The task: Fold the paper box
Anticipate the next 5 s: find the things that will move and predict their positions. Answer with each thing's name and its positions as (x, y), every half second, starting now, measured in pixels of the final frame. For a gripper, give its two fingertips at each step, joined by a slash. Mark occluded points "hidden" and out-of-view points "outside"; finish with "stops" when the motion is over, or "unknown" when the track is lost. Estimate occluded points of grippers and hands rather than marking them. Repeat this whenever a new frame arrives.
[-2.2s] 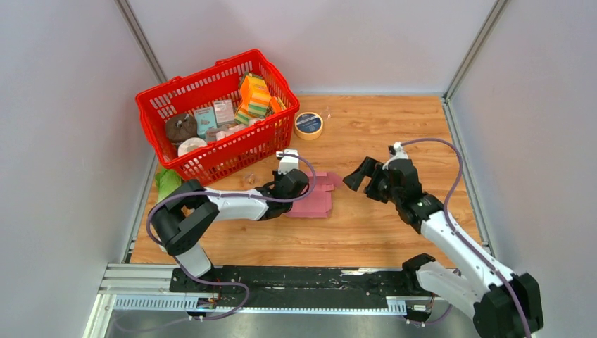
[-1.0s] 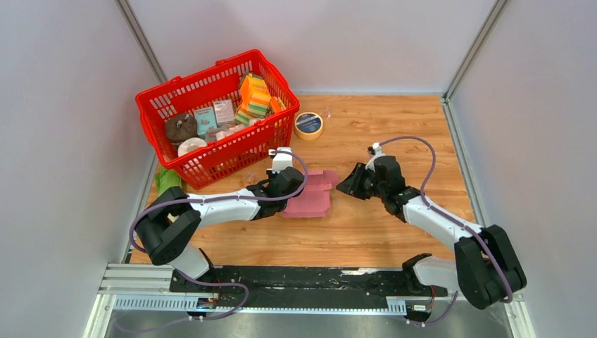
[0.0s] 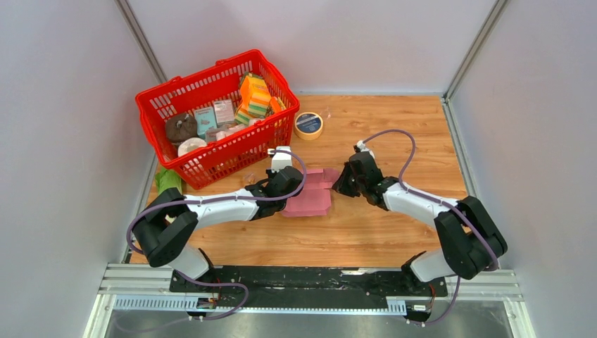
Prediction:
pink paper box: (308, 192) (308, 192) (306, 193) (304, 197) (302, 199) stops
robot's right gripper: (334, 187)/(334, 187) (336, 186)/(336, 186) (326, 185)/(326, 185) (318, 189)/(318, 189) (320, 193)/(335, 194) (332, 188)/(356, 183) (340, 180)/(352, 180) (335, 187)/(340, 186) (325, 196)/(330, 196) (330, 203)/(345, 204) (326, 203)/(335, 207)

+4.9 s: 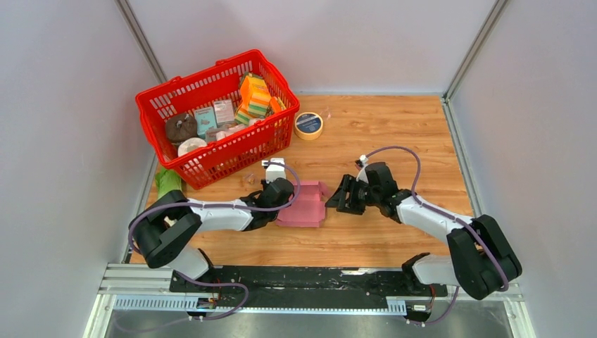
robot's right gripper: (326, 204)/(336, 208) (322, 198)/(327, 202) (324, 198)/(325, 198) (325, 197)/(325, 197) (330, 192)/(340, 196) (347, 181)/(350, 181) (328, 187)/(330, 186) (315, 193)/(317, 193) (313, 195)/(317, 194) (324, 204)/(337, 199) (319, 198)/(328, 193)

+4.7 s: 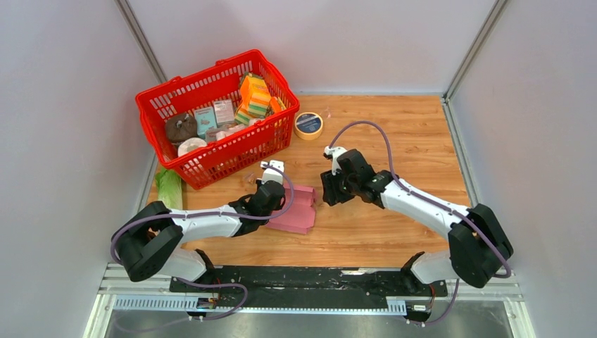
robot's left gripper: (275, 189)/(275, 189) (278, 191)/(278, 191) (279, 192)/(279, 192) (281, 192)/(281, 192) (277, 196)/(277, 196) (281, 196)/(281, 196) (276, 195)/(276, 195) (264, 198)/(276, 198) (260, 208)/(273, 211) (245, 210)/(259, 213) (241, 209)/(256, 213)
robot's right gripper: (325, 199)/(335, 194) (315, 203)/(324, 197) (312, 200)/(318, 195) (316, 190)/(318, 188) (316, 188)/(316, 188) (317, 184)/(324, 182) (318, 195)/(342, 185) (320, 204)/(342, 197) (311, 215)/(331, 201) (286, 199)/(300, 180) (287, 200)/(296, 187)

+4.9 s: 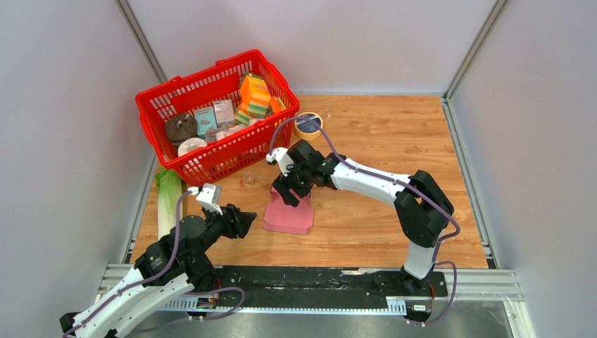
pink paper box: (289, 211) (288, 205) (308, 188) (320, 181) (325, 181) (331, 180) stops
robot's left gripper: (241, 209)/(255, 212) (242, 209)/(257, 213) (246, 208)/(261, 212) (245, 209)/(261, 212) (244, 189)/(259, 190) (252, 180)/(264, 181) (249, 178)/(261, 180) (251, 178)/(257, 180) (252, 179)/(252, 179) (262, 180)/(262, 180) (328, 153)/(328, 153)
robot's right gripper: (287, 202)/(297, 186) (294, 194)/(298, 190) (322, 178)/(327, 180) (328, 175)/(337, 181) (345, 173)/(363, 178) (350, 179)/(369, 181) (350, 182)/(369, 183) (350, 182)/(369, 183) (350, 181)/(369, 182) (351, 181)/(370, 182) (375, 172)/(396, 177)

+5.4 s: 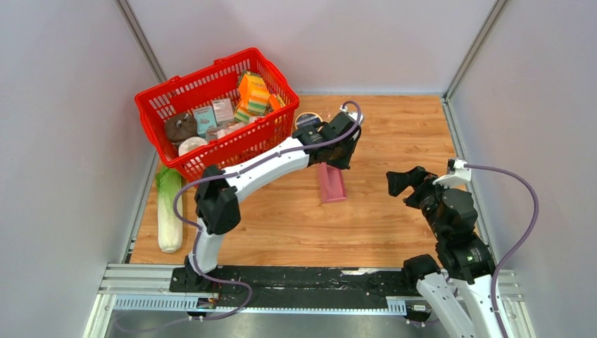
pink paper box: (332, 180) (332, 180) (331, 181) (326, 182) (319, 181) (314, 180) (313, 180) (309, 181) stops
small clear plastic bag: hidden hidden (332, 181) (329, 183) (322, 184) (316, 186) (315, 186) (312, 188) stops
robot's left gripper: (346, 164)/(346, 164) (338, 169)/(338, 169) (330, 163)/(339, 167) (285, 169)/(298, 176) (248, 191)/(263, 195) (264, 192)/(274, 193) (278, 184)/(284, 185) (267, 177)/(283, 176) (270, 178)/(283, 181) (281, 169)/(293, 176) (287, 163)/(296, 170)
robot's right gripper: (388, 173)/(411, 180) (373, 177)/(397, 186) (360, 178)/(380, 186) (350, 190)/(356, 192) (300, 197)/(309, 197) (332, 170)/(348, 172) (344, 169)/(349, 171) (322, 186)/(329, 188) (335, 177)/(343, 177) (328, 174)/(336, 169) (324, 171)/(332, 166)

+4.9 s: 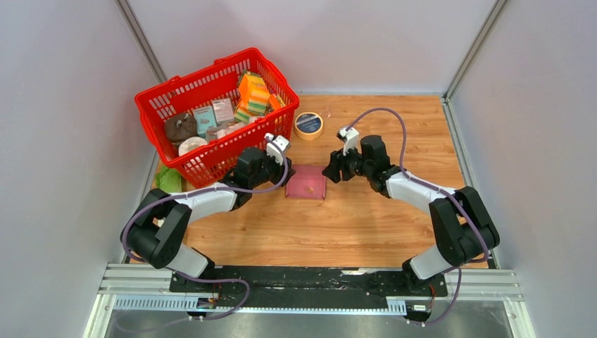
robot's left gripper: (286, 164)/(295, 171) (290, 168)/(294, 171) (291, 168)/(291, 168) (293, 170)/(293, 170) (289, 166)/(289, 166) (287, 170)/(287, 170) (287, 172)/(287, 172) (287, 177)/(287, 177) stops
robot's right gripper: (323, 172)/(332, 166) (324, 171)/(328, 169) (325, 169)/(325, 169) (328, 171)/(328, 171) (324, 175)/(324, 175) (322, 177)/(322, 177) (322, 177)/(322, 177) (322, 185)/(323, 185) (318, 198)/(340, 195) (322, 166)/(345, 174) (307, 175)/(330, 180)

